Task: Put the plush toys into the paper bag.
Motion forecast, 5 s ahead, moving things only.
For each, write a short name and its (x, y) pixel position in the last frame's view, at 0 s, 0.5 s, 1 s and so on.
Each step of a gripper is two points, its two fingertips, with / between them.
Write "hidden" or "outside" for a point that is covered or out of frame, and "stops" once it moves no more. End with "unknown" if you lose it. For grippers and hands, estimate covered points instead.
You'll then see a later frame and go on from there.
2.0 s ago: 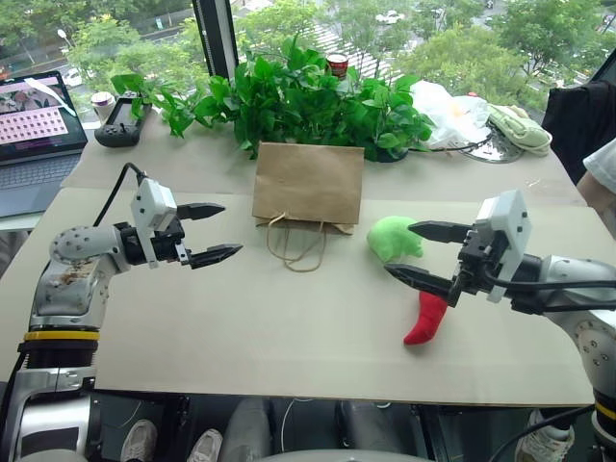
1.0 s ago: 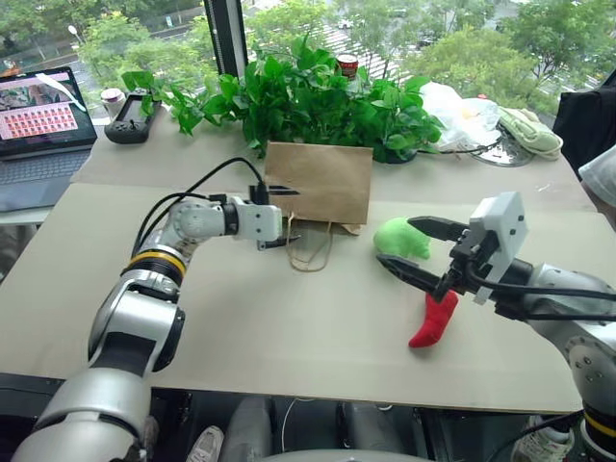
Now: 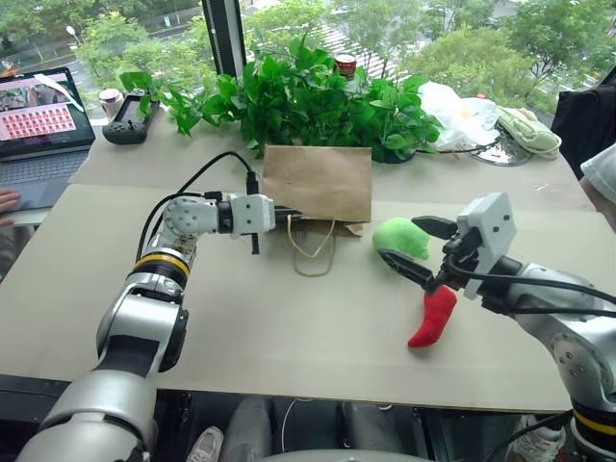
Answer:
brown paper bag: (317, 191) (310, 206) (316, 206) (319, 208) (317, 205) (316, 202) (315, 199) (315, 196) (315, 196) (313, 190) (316, 190)
green plush toy: (401, 239) (398, 239) (398, 239) (399, 239) (399, 239) (398, 239) (397, 239) (397, 239) (398, 237) (422, 192) (352, 191)
left gripper: (302, 213)/(301, 217) (292, 195)/(291, 200) (299, 197)/(298, 202) (301, 193)/(300, 198) (299, 176)/(298, 181) (296, 162)/(295, 167) (294, 148)/(293, 153) (292, 148)/(291, 153) (291, 147)/(290, 152) (283, 132)/(283, 142) (286, 131)/(286, 141)
right gripper: (411, 219)/(377, 250) (394, 236)/(362, 264) (323, 248)/(319, 255) (327, 242)/(324, 248) (343, 237)/(339, 243) (362, 229)/(358, 234) (381, 220)/(377, 225) (401, 224)/(373, 246) (398, 225)/(387, 238) (422, 198)/(412, 205) (367, 191)/(349, 206)

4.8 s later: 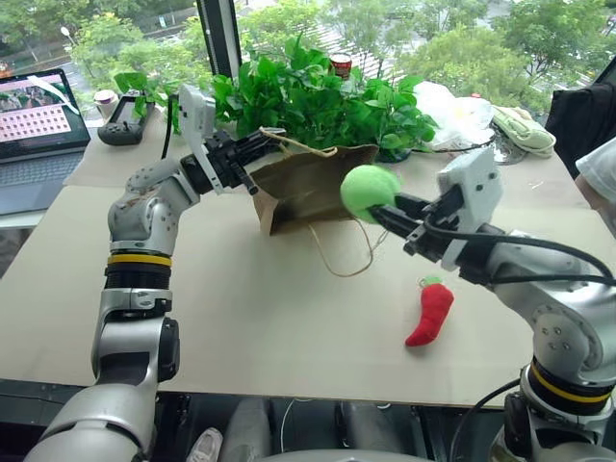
green plush toy: (372, 193) (322, 187) (321, 198) (319, 198) (318, 198) (317, 198) (318, 198) (320, 198) hidden (321, 195) (320, 195)
red chili plush toy: (430, 312) (430, 312) (434, 314) (435, 309) (436, 303) (426, 266) (364, 223) (318, 200) (309, 199) (307, 212) (306, 212)
left gripper: (285, 131)/(285, 141) (289, 132)/(288, 142) (291, 134)/(289, 142) (291, 136)/(288, 144) (291, 137)/(288, 145) (292, 140)/(289, 147) (295, 142)/(292, 148) (298, 142)/(295, 149) stops
right gripper: (387, 194)/(369, 210) (337, 185)/(321, 199) (348, 160)/(322, 187) (381, 207)/(363, 227) (414, 255)/(403, 267) (426, 257)/(419, 265) (370, 219)/(362, 229) (322, 194)/(315, 206) (315, 180)/(304, 201) (349, 180)/(325, 214) (333, 215)/(310, 248)

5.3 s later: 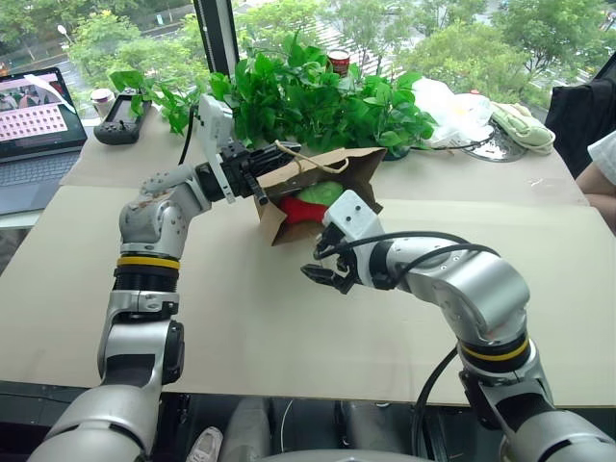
brown paper bag: (318, 195) (318, 195) (321, 189) (330, 198) (338, 211) (343, 217) stops
green plush toy: (320, 195) (320, 195) (324, 191) hidden hidden hidden (353, 218) (351, 218) hidden hidden hidden
red chili plush toy: (306, 212) (306, 212) (314, 203) (331, 201) (335, 204) (336, 213) (333, 225) (332, 225) hidden hidden hidden
left gripper: (301, 145)/(298, 151) (301, 145)/(298, 151) (305, 146)/(302, 153) (313, 150)/(312, 157) (321, 159)/(321, 165) (300, 175)/(311, 182) (275, 203)/(290, 214) (283, 218)/(296, 236) (294, 221)/(308, 243) (306, 218)/(323, 242) (312, 219)/(324, 234)
right gripper: (322, 236)/(300, 269) (317, 243)/(311, 253) (333, 223)/(326, 234) (351, 213)/(342, 222) (357, 206)/(344, 219) (389, 181)/(359, 214) (380, 215)/(361, 242) (344, 252)/(340, 256) (340, 231)/(336, 235) (333, 227)/(329, 230) (330, 226)/(326, 229)

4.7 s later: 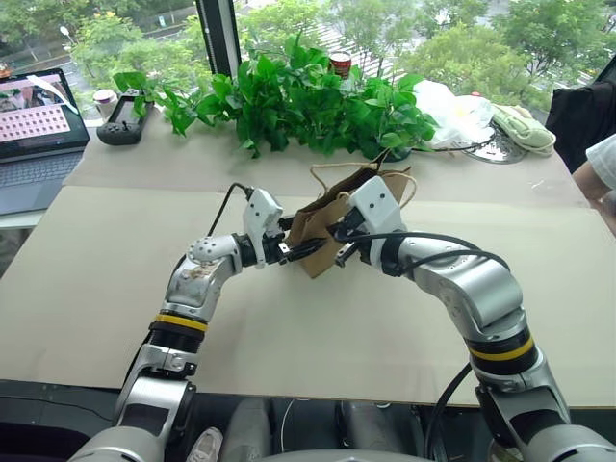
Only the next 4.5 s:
brown paper bag: (346, 218) (346, 213) (333, 197) (314, 229) (310, 267) (318, 273) (322, 272) (322, 269) stops
left gripper: (309, 218)/(327, 241) (314, 220)/(322, 229) (304, 209)/(307, 213) (275, 231)/(278, 235) (267, 257)/(270, 260) (277, 261)/(280, 265) (269, 247)/(270, 258) (247, 224)/(245, 247) (228, 204)/(225, 236) (230, 204)/(228, 236)
right gripper: (330, 225)/(326, 229) (329, 226)/(326, 230) (360, 228)/(357, 232) (389, 238)/(387, 241) (401, 241)/(399, 245) (405, 246)/(403, 250) (408, 247)/(406, 251) (412, 243)/(410, 246) (416, 237)/(414, 241) (416, 231)/(414, 235)

